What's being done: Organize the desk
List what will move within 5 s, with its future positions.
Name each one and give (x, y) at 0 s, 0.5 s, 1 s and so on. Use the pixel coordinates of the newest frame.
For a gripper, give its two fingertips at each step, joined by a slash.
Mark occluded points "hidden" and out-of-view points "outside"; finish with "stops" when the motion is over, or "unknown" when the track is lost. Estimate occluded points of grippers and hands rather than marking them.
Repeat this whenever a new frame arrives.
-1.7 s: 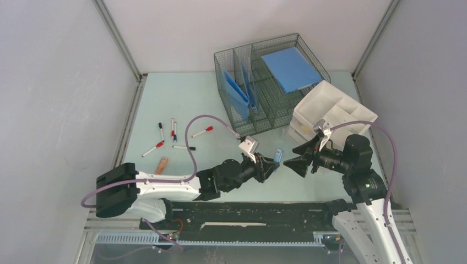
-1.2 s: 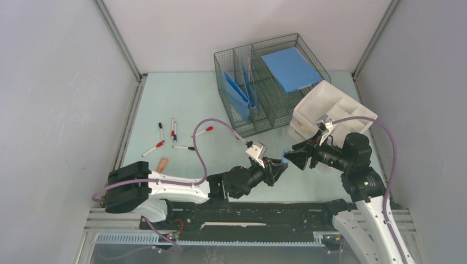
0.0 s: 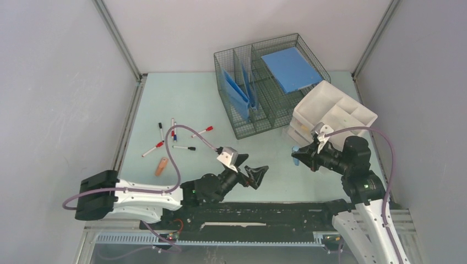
small blue highlighter: (296, 155) (308, 149) (316, 148) (310, 151) (308, 151) (307, 151) (307, 151) hidden hidden hidden hidden
small orange highlighter: (161, 166) (161, 166) (161, 166) (161, 166) hidden hidden (161, 166) (161, 166) (163, 167) (169, 167) (182, 162)
robot's left gripper: (249, 155)/(267, 165) (221, 158)/(241, 164) (216, 160)/(235, 164) (212, 158)/(232, 161) (191, 151)/(209, 147) (175, 146)/(192, 137) (160, 154)/(176, 142) (153, 163)/(171, 154) (160, 168)/(173, 162) (169, 167)/(172, 166) (176, 160)/(180, 158)
robot's right gripper: (294, 151)/(294, 151) (311, 143)/(311, 143) (312, 142)/(318, 138) (305, 148)/(317, 138) (302, 151)/(313, 140) (299, 155)/(309, 142) (295, 158)/(305, 144) stops

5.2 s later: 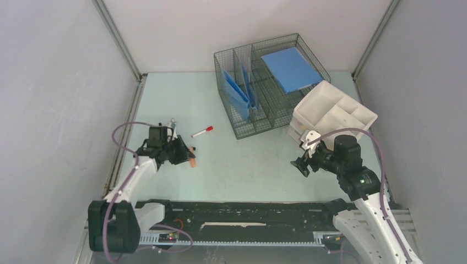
small orange highlighter: (192, 158) (232, 158) (263, 153) (279, 150) (286, 151) (287, 153) (288, 156) (293, 155) (296, 153) (300, 150) (305, 144)
robot's left gripper: (191, 158)/(194, 156) (231, 159)/(233, 159) (268, 150)/(269, 150) (282, 150)/(284, 150) (287, 152)/(289, 151) (287, 151)/(292, 150) (263, 150)/(275, 157) (228, 149)/(243, 157) (213, 156)/(230, 160) (213, 158)/(230, 162) (210, 157)/(227, 159)
robot's right gripper: (291, 162)/(301, 146) (285, 175)/(291, 156) (283, 175)/(288, 157) (282, 164)/(290, 150) (284, 159)/(288, 152) (286, 155)/(286, 155) (290, 160)/(290, 160) (296, 160)/(296, 160) (299, 158)/(299, 158) (302, 155)/(302, 155) (309, 148)/(309, 148)

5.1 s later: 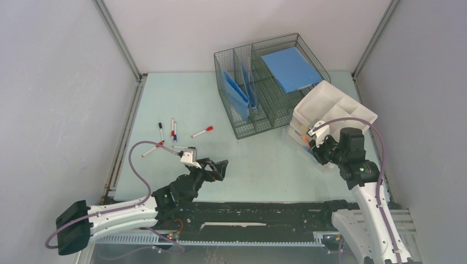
robot's left gripper: (209, 158)/(226, 159) (206, 157)/(223, 158) (197, 152)/(213, 150) (203, 154)/(217, 152) (223, 160)/(235, 160) (262, 154)/(271, 153) (285, 153)/(292, 148) (291, 151)/(299, 144) (285, 156)/(294, 150) (286, 154)/(295, 149) (289, 154)/(297, 149)
robot's right gripper: (309, 149)/(312, 146) (303, 154)/(314, 142) (302, 153)/(303, 151) (303, 154)/(303, 154) (302, 154)/(310, 146) (298, 157)/(307, 147) (300, 154)/(309, 144) (302, 151)/(311, 141) (314, 133)/(325, 125) (320, 134)/(326, 129) (313, 136)/(313, 136)

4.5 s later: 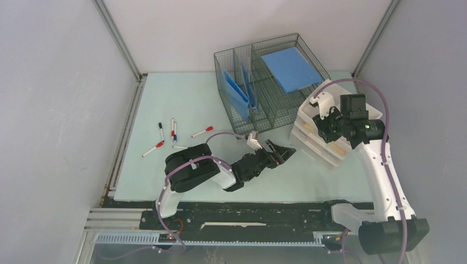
white drawer organizer: (336, 123) (328, 128) (320, 133) (317, 136) (316, 136) (321, 133) (327, 129) stops
clear plastic drawer: (313, 150) (306, 155) (299, 159) (295, 162) (291, 164) (292, 162) (294, 158) stops
robot's left gripper: (286, 154)/(295, 149) (289, 154)/(297, 149) (283, 162)/(290, 155) (287, 160)/(290, 155) (285, 160)/(287, 157) (276, 165)/(279, 163) (269, 167)/(274, 164) (231, 154)/(244, 154) (197, 144)/(214, 140) (195, 133)/(214, 130) (195, 129)/(208, 129)
robot's right gripper: (320, 134)/(326, 129) (313, 136)/(313, 136) (305, 136)/(305, 136) (303, 138)/(303, 138) (305, 134)/(305, 134) (307, 132)/(307, 132) (306, 137)/(314, 131) (309, 141)/(325, 128) (292, 179)/(298, 156) (289, 185)/(293, 162) (289, 185)/(294, 161)

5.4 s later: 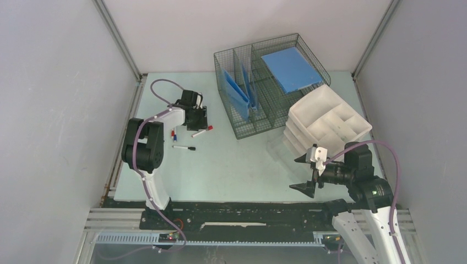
red-capped white marker: (202, 132) (204, 135) (204, 136) (213, 143) (250, 155) (285, 152) hidden (288, 156) stops
robot's left gripper: (199, 130)/(207, 129) (200, 137)/(206, 137) (203, 142)/(203, 142) (211, 146)/(211, 146) (250, 163)/(250, 163) (286, 159)/(286, 159) (294, 155)/(297, 155) (282, 153)/(289, 153) (230, 144)/(248, 144) (187, 148)/(202, 140) (181, 152)/(193, 140)

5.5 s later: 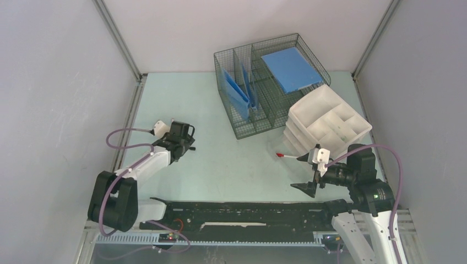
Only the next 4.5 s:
black-capped white marker: (184, 147) (184, 147) (184, 147) (184, 147) (187, 146) (189, 147) (201, 152) (224, 156) (252, 160) (268, 160)
robot's left gripper: (178, 152)/(188, 141) (179, 149)/(188, 139) (180, 149)/(187, 142) (181, 148)/(186, 144) (186, 149)/(190, 146) (190, 148)/(191, 148) (201, 157)/(201, 157) (227, 160)/(227, 160) (254, 164)/(254, 164) (276, 165)/(276, 165)
robot's right gripper: (291, 183)/(296, 159) (291, 183)/(297, 159) (291, 183)/(297, 159) (291, 183)/(297, 159) (291, 184)/(297, 160) (291, 185)/(296, 161) (291, 186)/(296, 161) (289, 190)/(292, 165) (284, 188)/(283, 165) (279, 168)/(284, 153)

